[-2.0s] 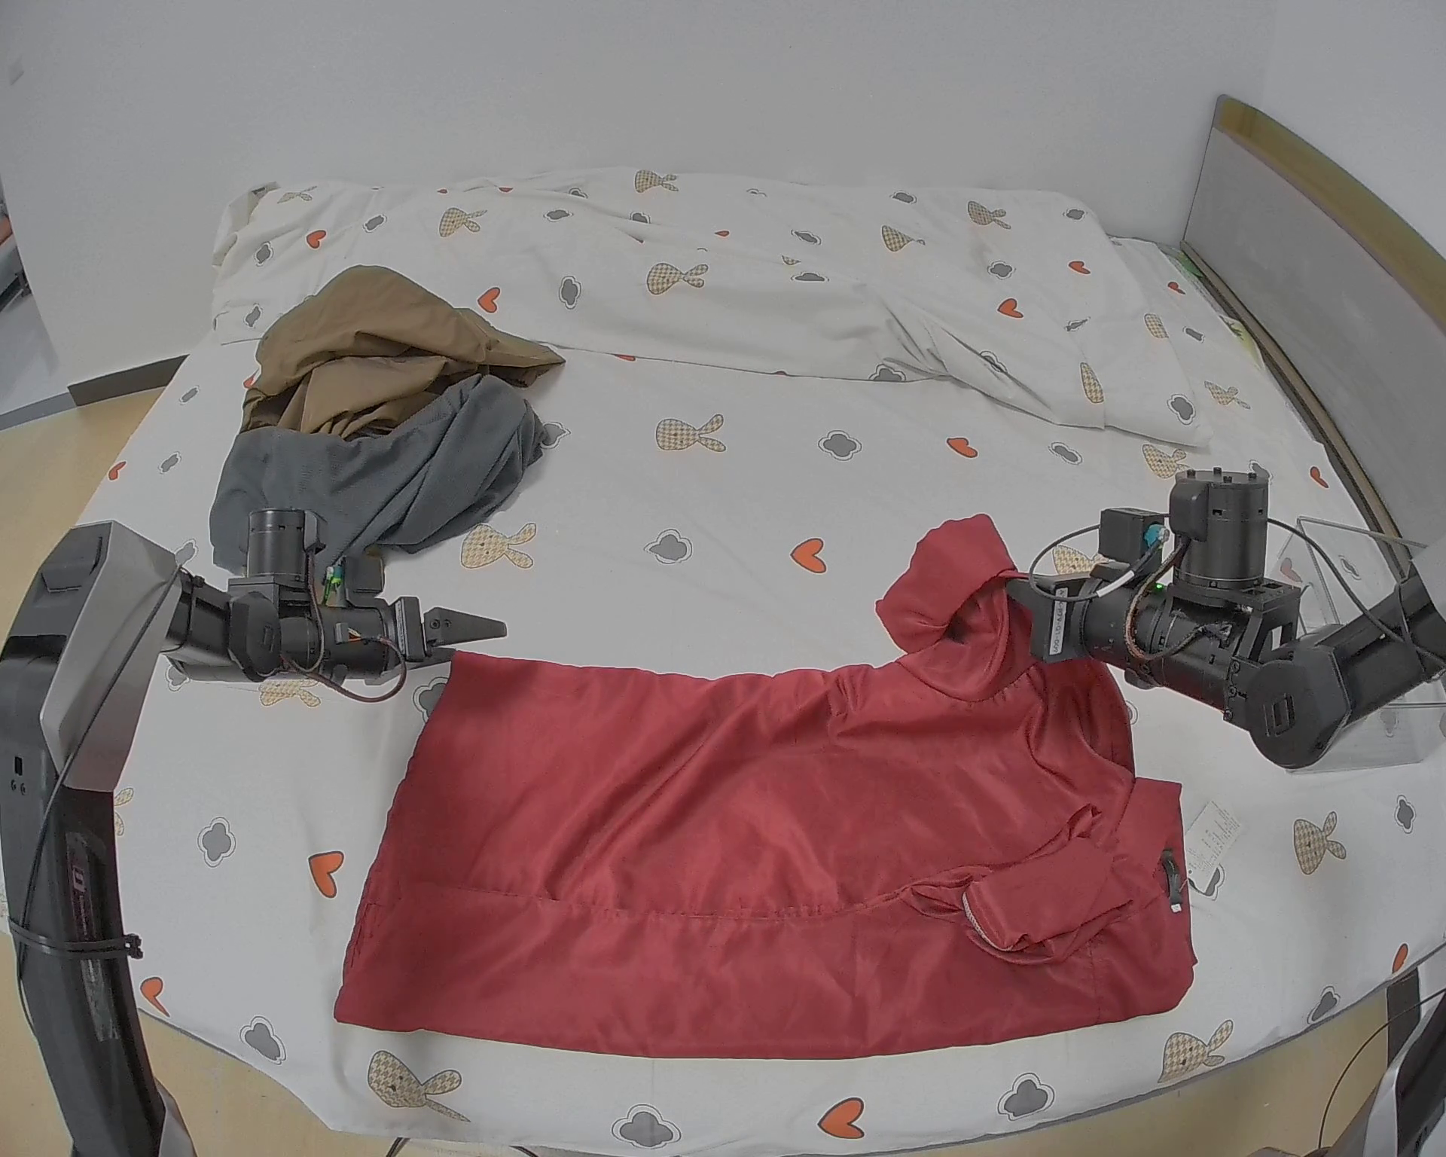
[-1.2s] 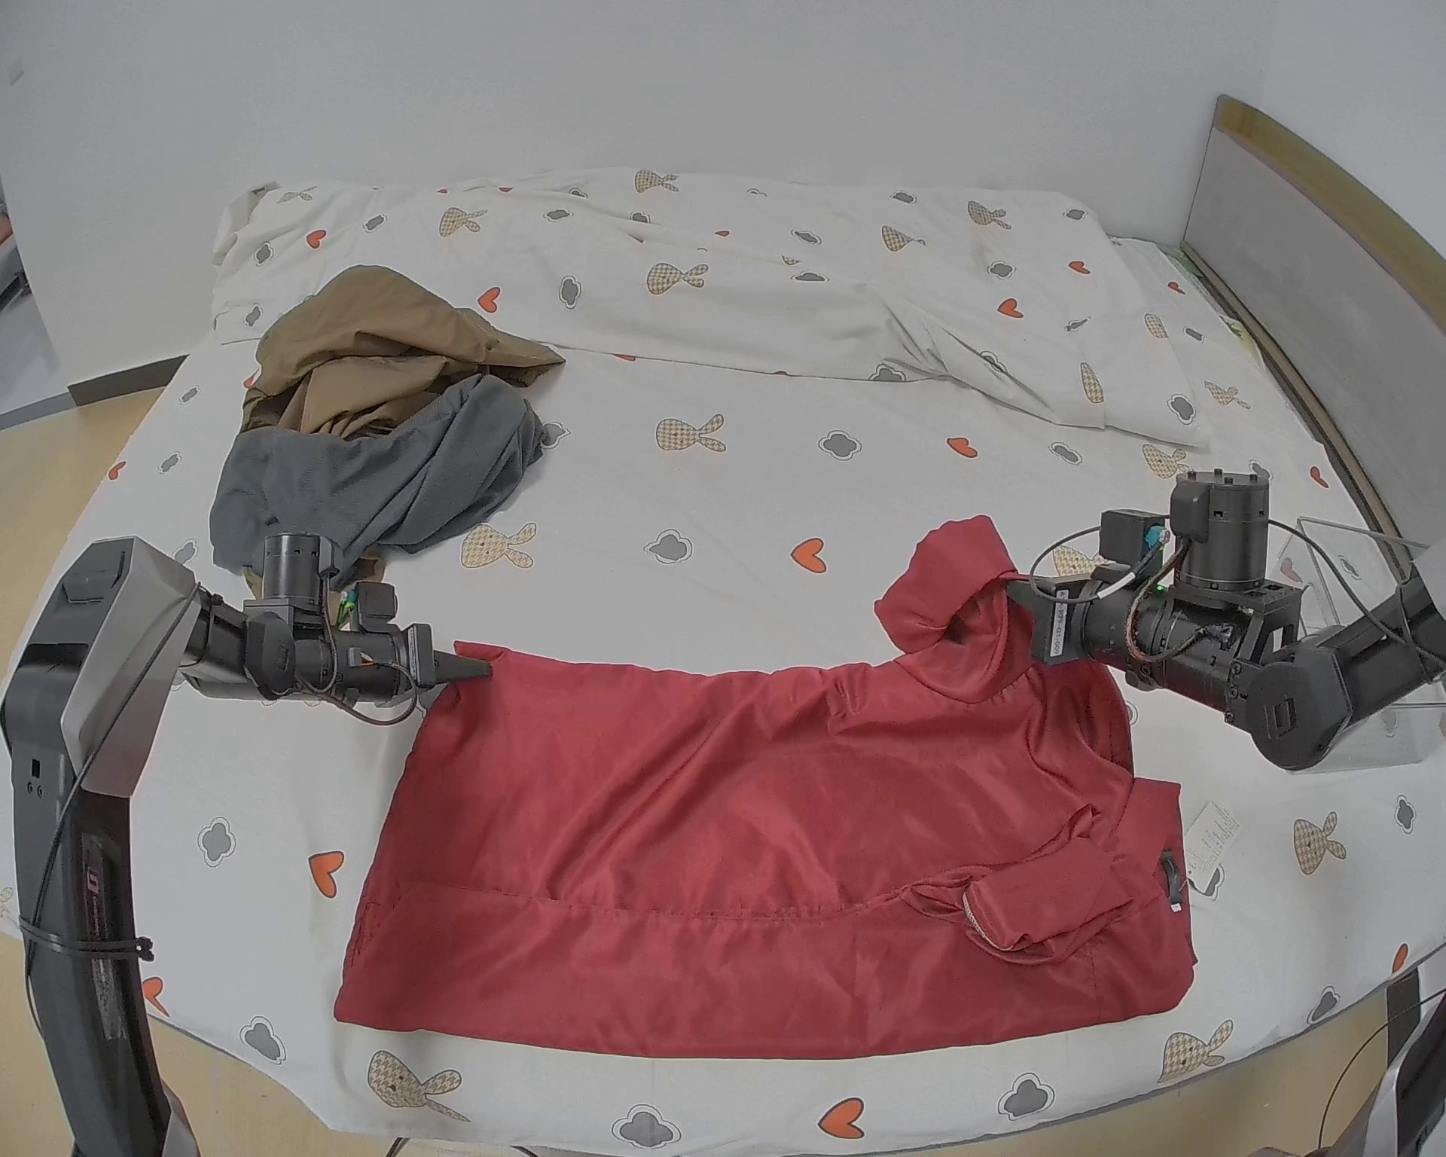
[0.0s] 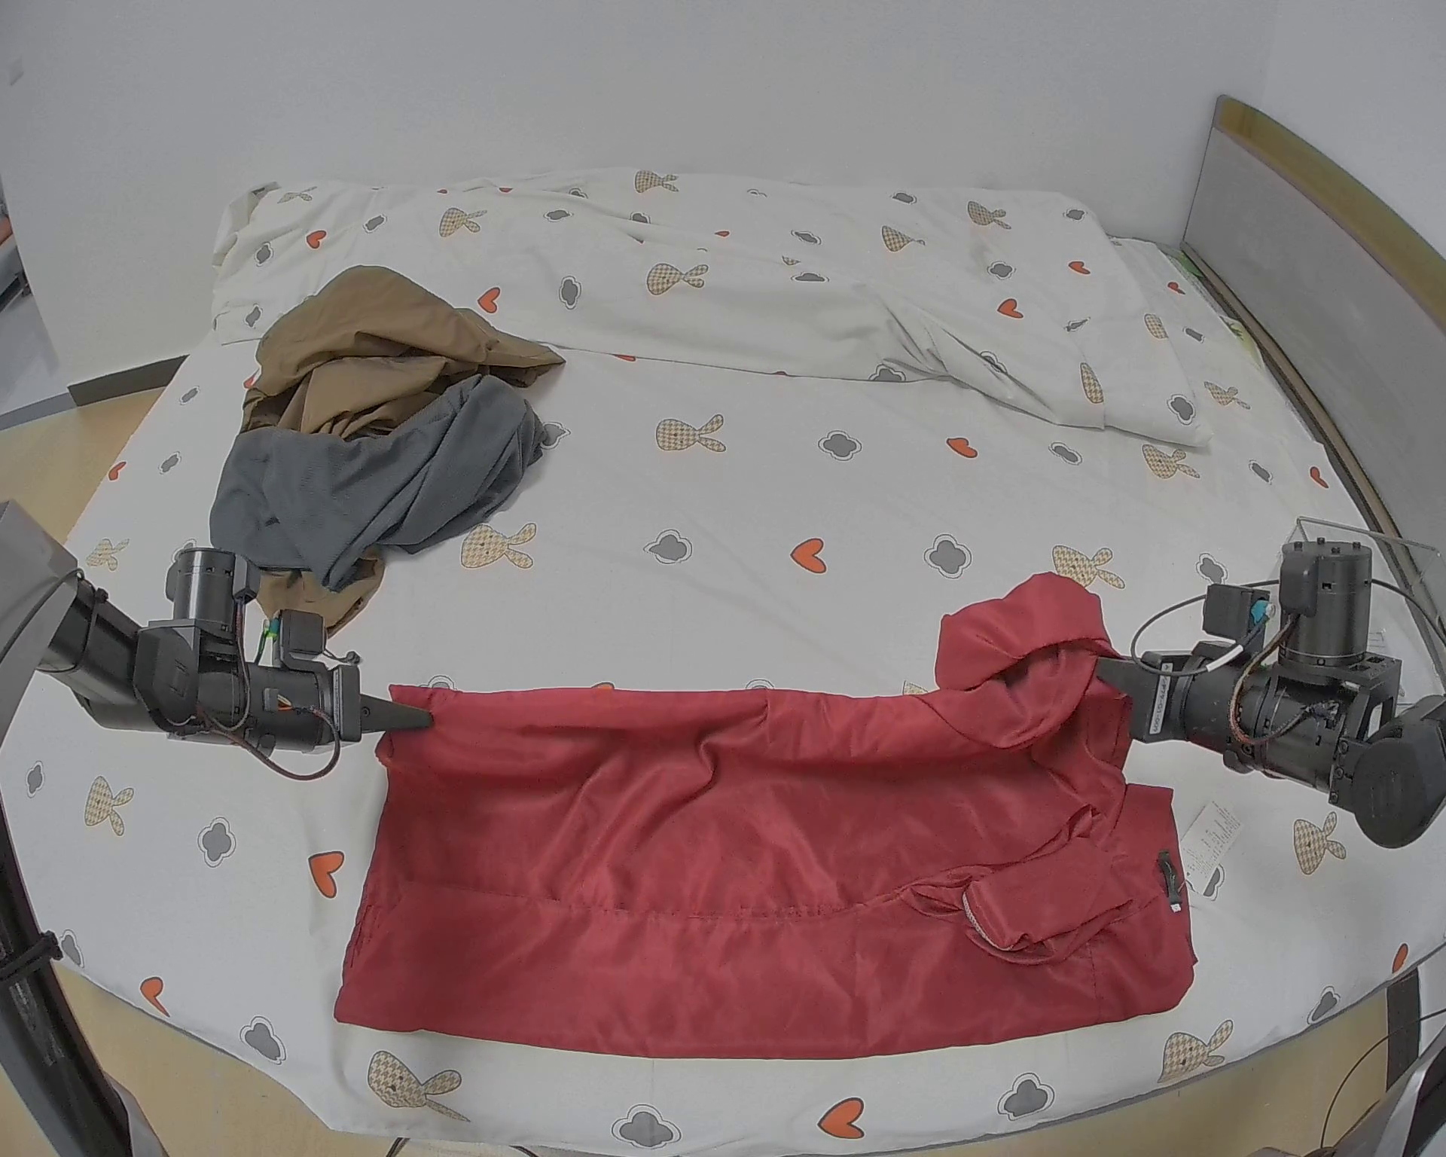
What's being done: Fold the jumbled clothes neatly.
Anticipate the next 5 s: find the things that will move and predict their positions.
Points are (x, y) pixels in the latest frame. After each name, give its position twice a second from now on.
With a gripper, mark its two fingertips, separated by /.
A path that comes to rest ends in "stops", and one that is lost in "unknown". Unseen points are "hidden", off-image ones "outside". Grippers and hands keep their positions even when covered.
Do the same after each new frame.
red jacket: (789, 852) (789, 862) (790, 872) (791, 877) (791, 877) (790, 876) (787, 873) (784, 889) (781, 898) stops
robot's left gripper: (428, 713)/(430, 712) (425, 734)/(427, 734) (418, 763)/(436, 765) (424, 717)/(490, 755) (463, 785)/(534, 858) (499, 817)/(520, 838) (453, 743)/(456, 746) (458, 821)/(461, 825) (468, 858)/(471, 862) (442, 848)/(492, 901) (385, 766)/(474, 809)
robot's right gripper: (1105, 655)/(1110, 655) (1116, 678)/(1122, 678) (1120, 699)/(1125, 699) (1118, 703)/(1123, 702) (1113, 702)/(1118, 702) (1115, 703)/(1120, 703) (1123, 702)/(1128, 702) (1120, 754)/(1125, 754) (1112, 796)/(1117, 795) (1080, 823)/(1143, 815) (1117, 738)/(1195, 743)

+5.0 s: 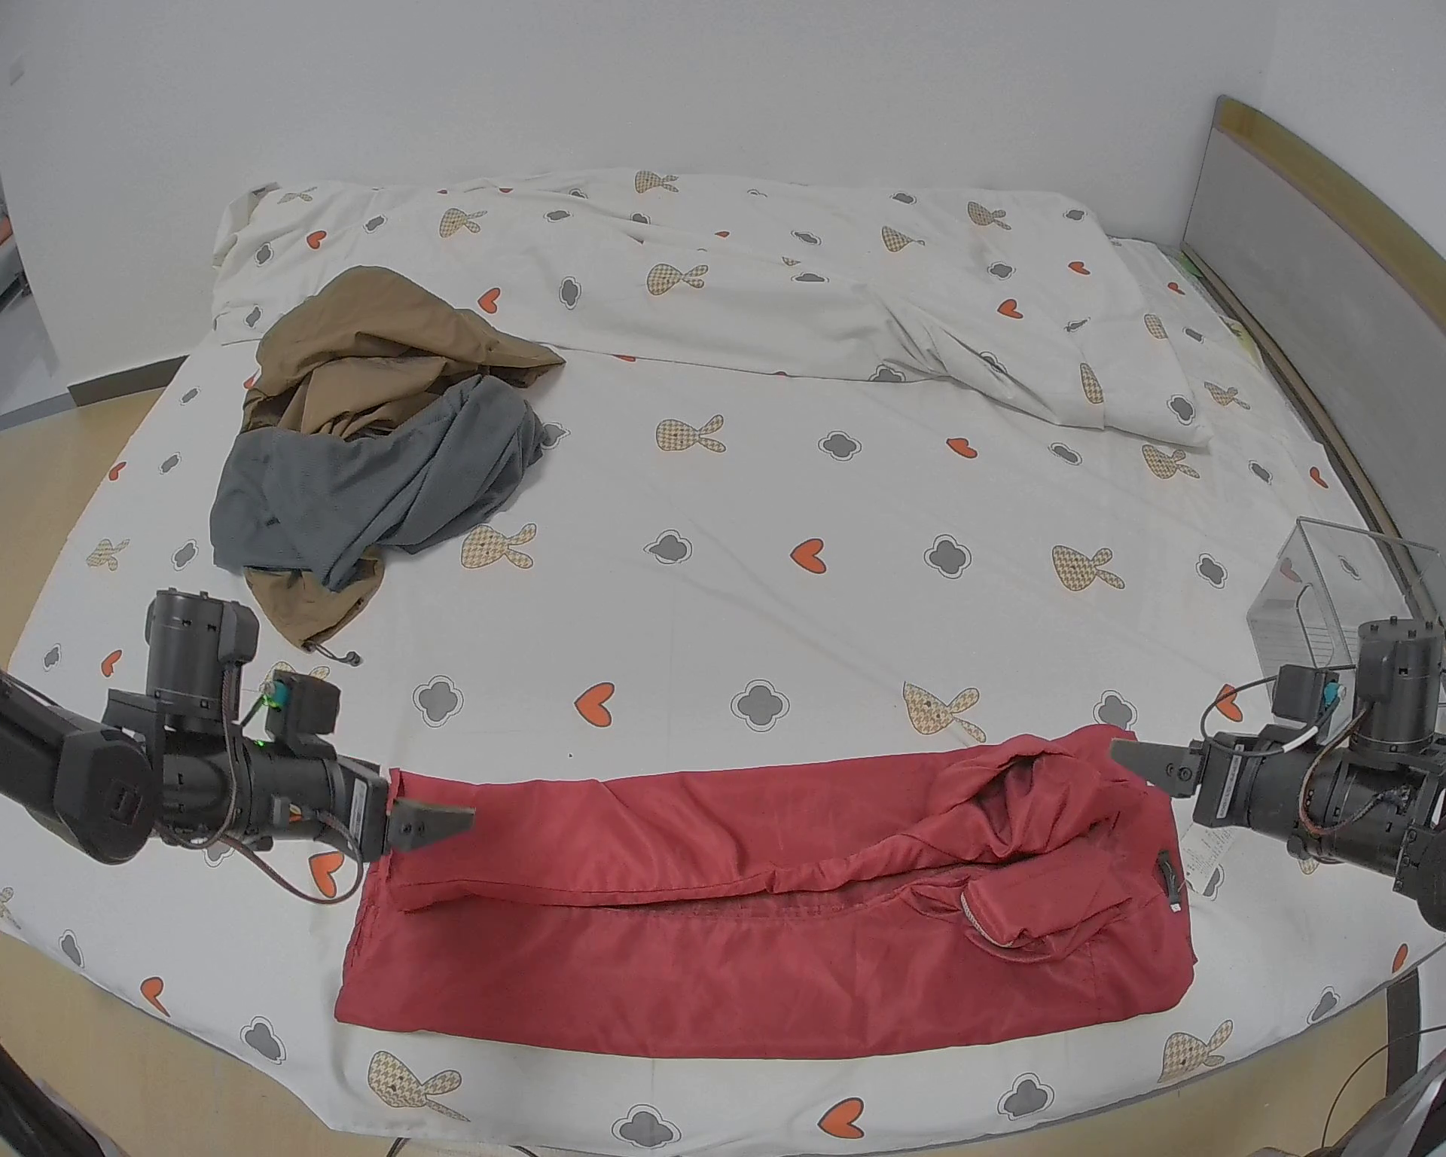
robot's left gripper: (385, 766)/(474, 809) (397, 668)/(429, 574) (357, 582)/(364, 492) (362, 602)/(369, 512) (373, 612)/(379, 526) (392, 631)/(394, 555) (405, 646)/(408, 569) (407, 647)/(411, 571) (409, 649)/(413, 573) (418, 660)/(424, 586) (424, 670)/(432, 597)
robot's right gripper: (1117, 738)/(1195, 743) (1085, 715)/(1138, 748) (1025, 746)/(1080, 770) (1062, 820)/(1067, 821) (1094, 826)/(1099, 826) (1118, 845)/(1123, 845) (1079, 867)/(1149, 870) (1108, 712)/(1175, 720) (940, 718)/(1019, 730) (964, 844)/(1043, 850) (964, 867)/(1042, 869)

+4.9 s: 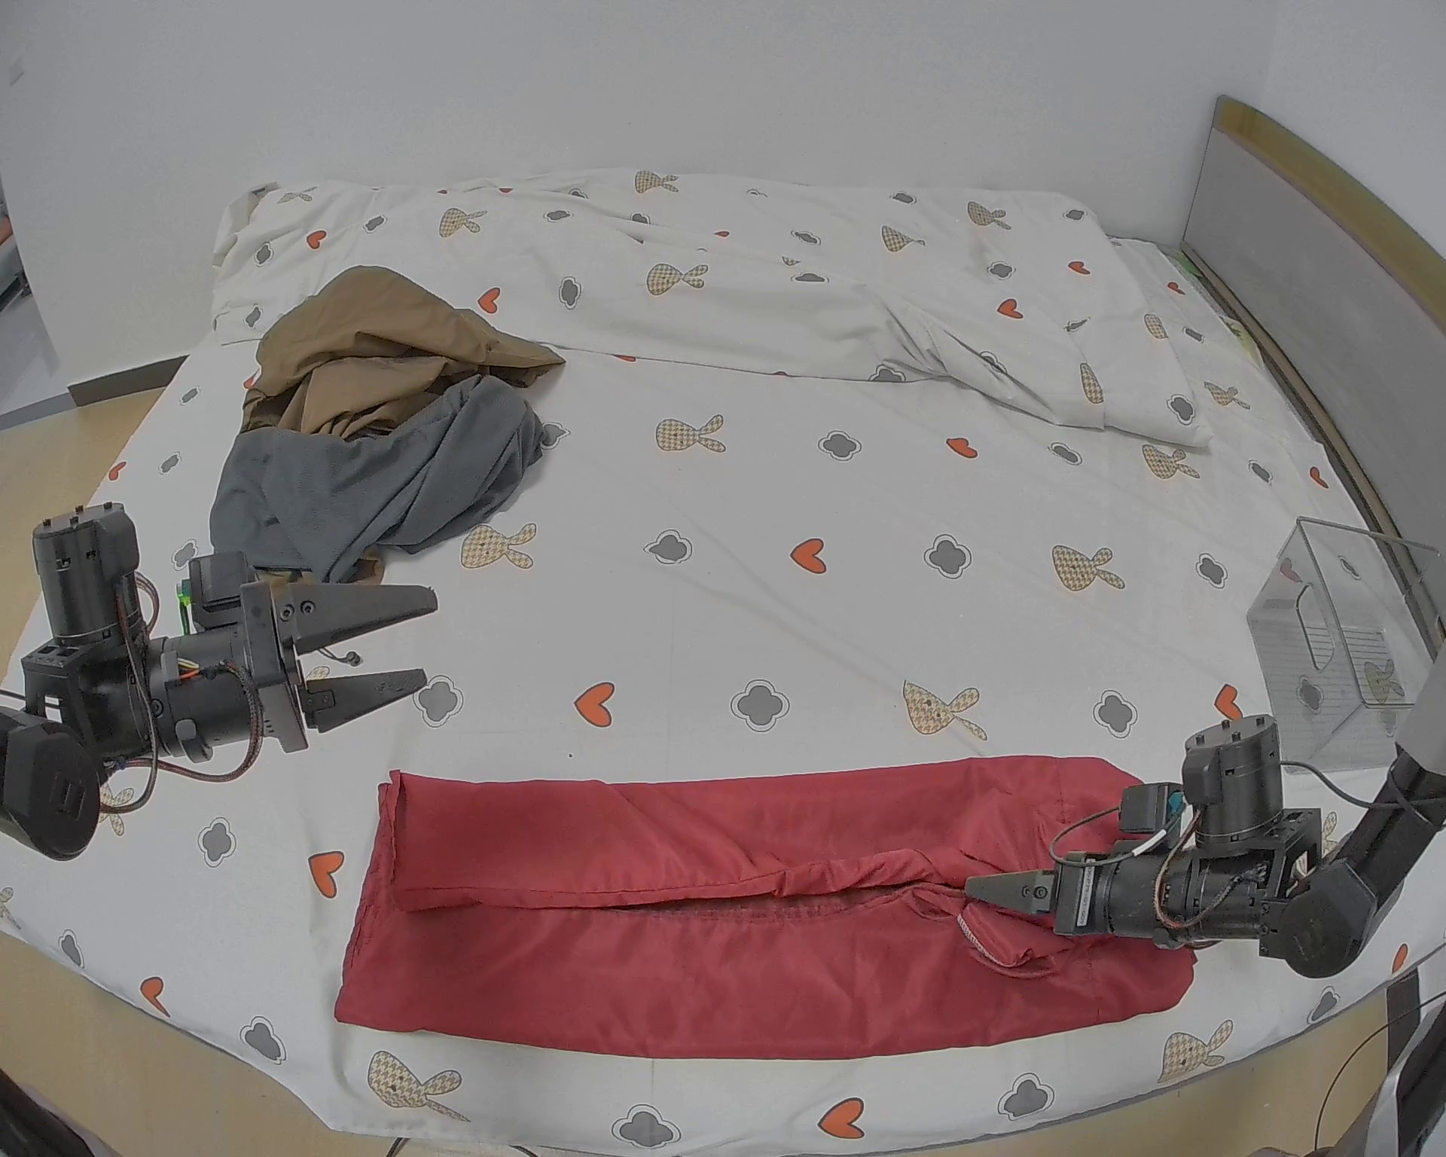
robot's left gripper: (424, 669)/(432, 596) (431, 680)/(440, 607) (474, 736)/(495, 676) (400, 772)/(441, 735) (376, 789)/(430, 757) (379, 785)/(434, 754) (382, 795)/(439, 766) (408, 788)/(466, 761) (393, 807)/(453, 782) (404, 790)/(466, 765) (380, 794)/(444, 769)
robot's right gripper: (971, 876)/(1049, 878) (946, 891)/(1023, 893) (992, 853)/(1067, 859) (1073, 769)/(1136, 789) (1096, 763)/(1157, 786) (1103, 770)/(1163, 794) (1126, 746)/(1179, 773) (1207, 644)/(1238, 684) (1224, 635)/(1253, 676) stops

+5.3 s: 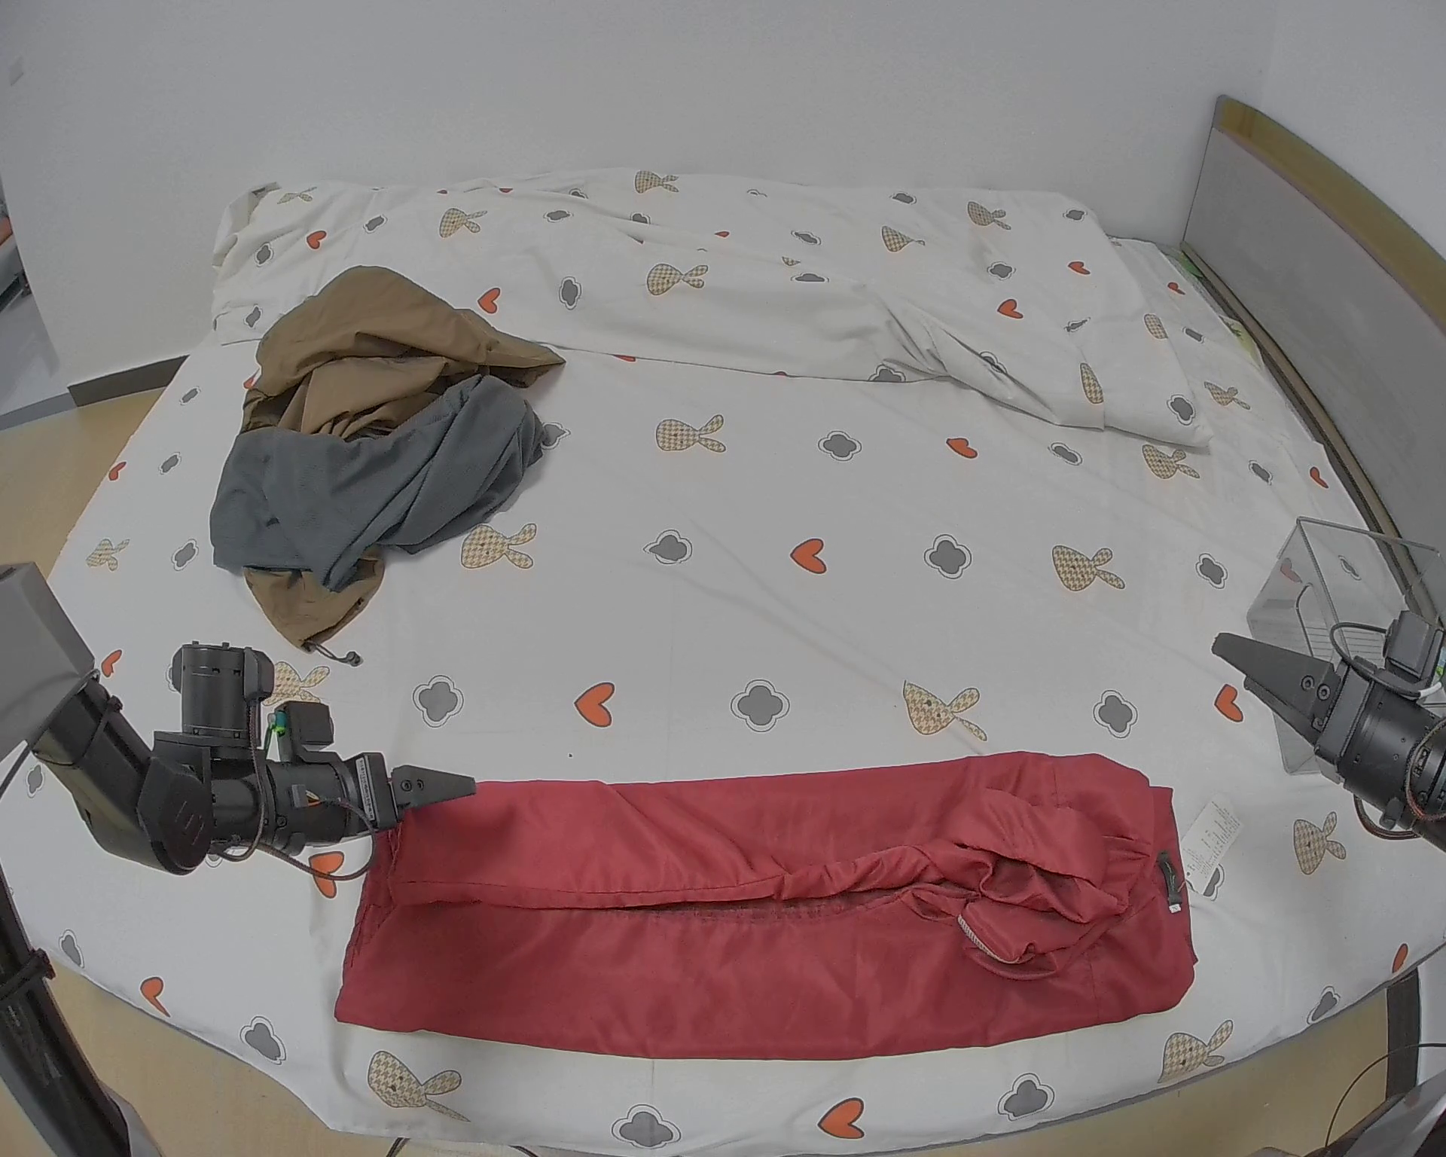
robot's left gripper: (408, 800)/(475, 779) (416, 795)/(483, 773) (441, 772)/(444, 771) (396, 753)/(399, 752) (392, 745)/(395, 744) (392, 748)/(395, 747) (387, 749)/(389, 748) (382, 759)/(384, 757) (358, 767)/(409, 739) (350, 745)/(416, 711) (452, 824)/(527, 804)
robot's right gripper: (1224, 635)/(1252, 675) (1223, 637)/(1251, 677) (1221, 640)/(1250, 681) (1181, 694)/(1223, 742) (1072, 749)/(1124, 786) (1080, 773)/(1087, 778) (1109, 772)/(1112, 774) (1117, 773)/(1120, 775) (1101, 753)/(1147, 788) (1129, 692)/(1175, 729) (980, 828)/(1039, 850)

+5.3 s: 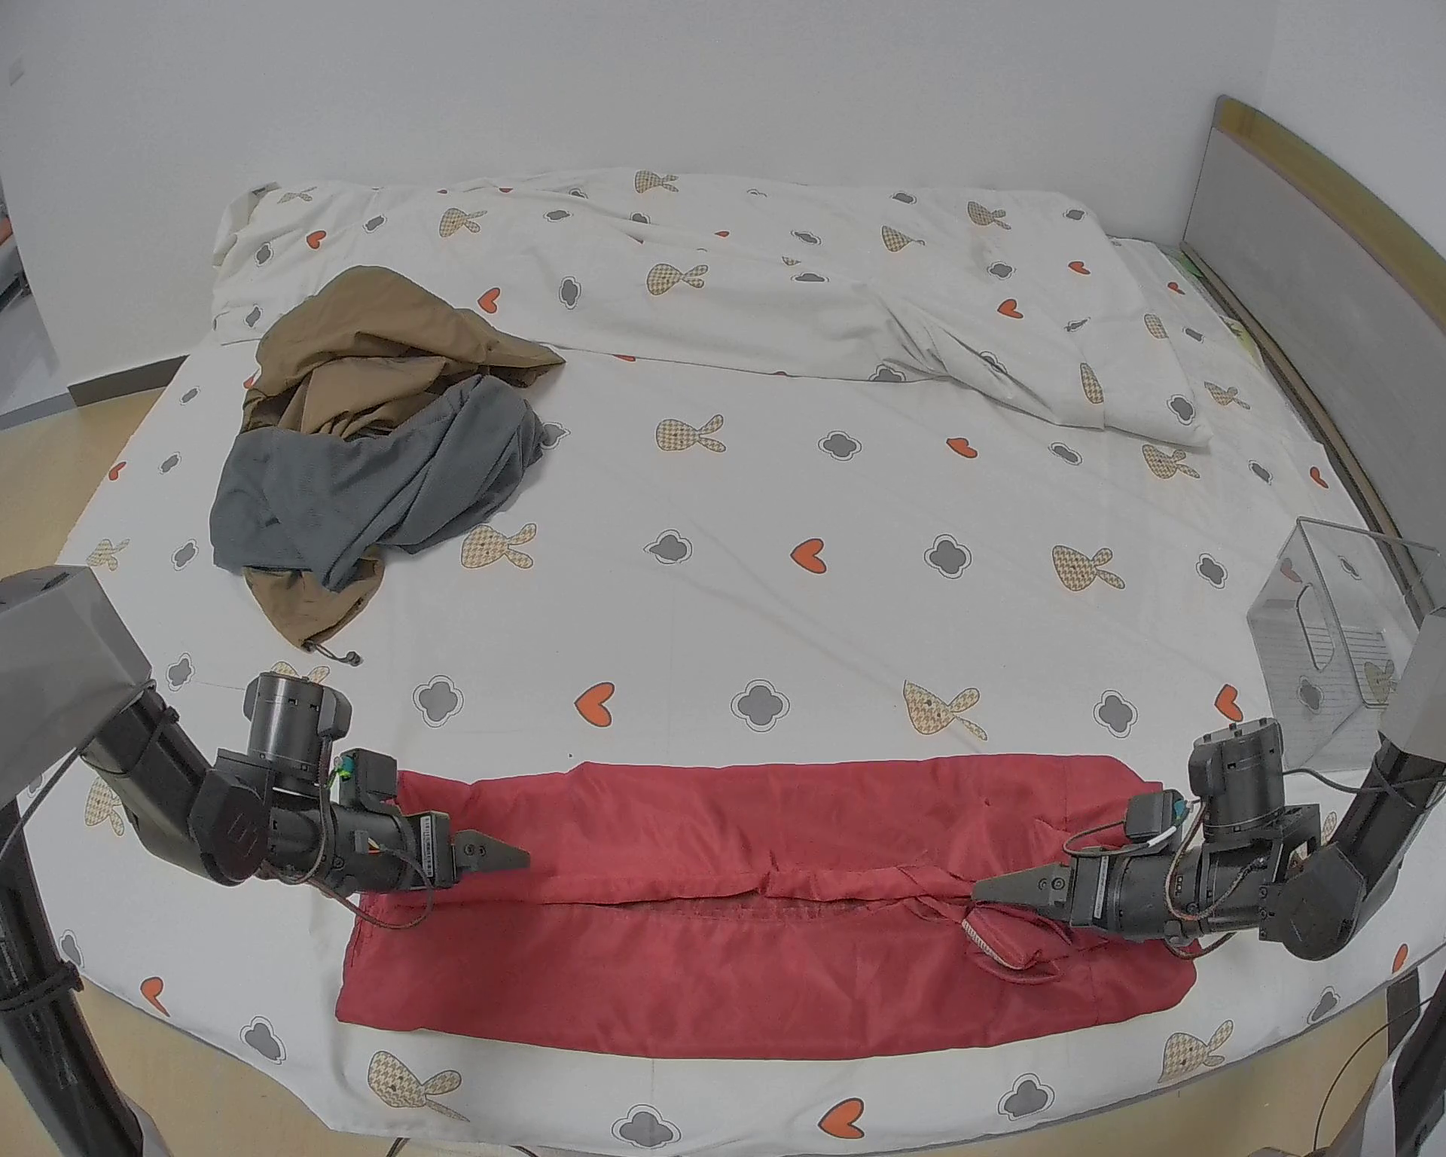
robot's left gripper: (452, 863)/(530, 853) (419, 873)/(495, 858) (391, 833)/(463, 807) (347, 836)/(402, 839) (346, 872)/(392, 874) (360, 869)/(409, 874) (374, 873)/(426, 880) (403, 849)/(451, 849) (398, 858)/(446, 860) (397, 853)/(438, 845) (423, 867)/(452, 858)
robot's right gripper: (976, 881)/(1039, 903) (974, 903)/(1037, 926) (1043, 846)/(1076, 872) (1304, 789)/(1246, 849) (1334, 821)/(1271, 884) (1339, 820)/(1277, 884) (1340, 825)/(1277, 887) (1338, 829)/(1275, 891) stops

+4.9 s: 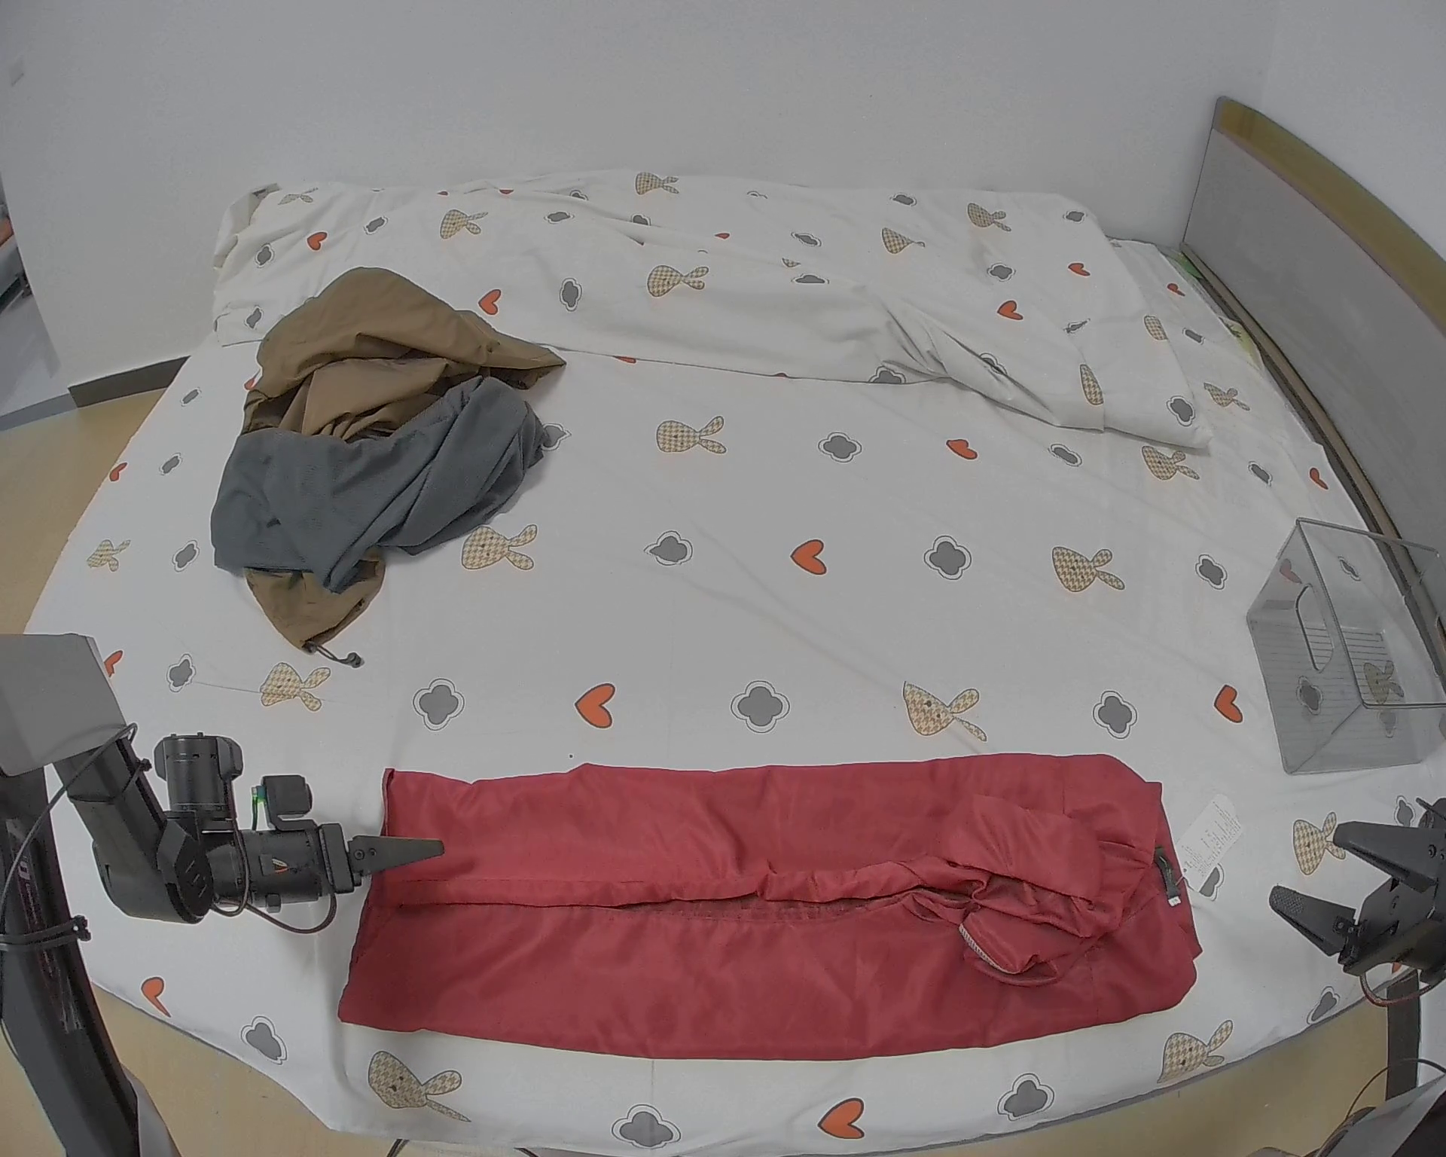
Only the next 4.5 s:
red jacket: (773, 906) (773, 906) (773, 906) (756, 898) (710, 887) (627, 877) (572, 870) (583, 870) (639, 870) (698, 881)
robot's left gripper: (414, 863)/(447, 853) (443, 880)/(463, 873) (448, 879)/(467, 874) (436, 856)/(437, 856) (361, 800)/(364, 800) (265, 781)/(268, 780) (246, 767)/(250, 767) (381, 721)/(386, 721) (543, 705)/(549, 706) (698, 739)/(705, 740)

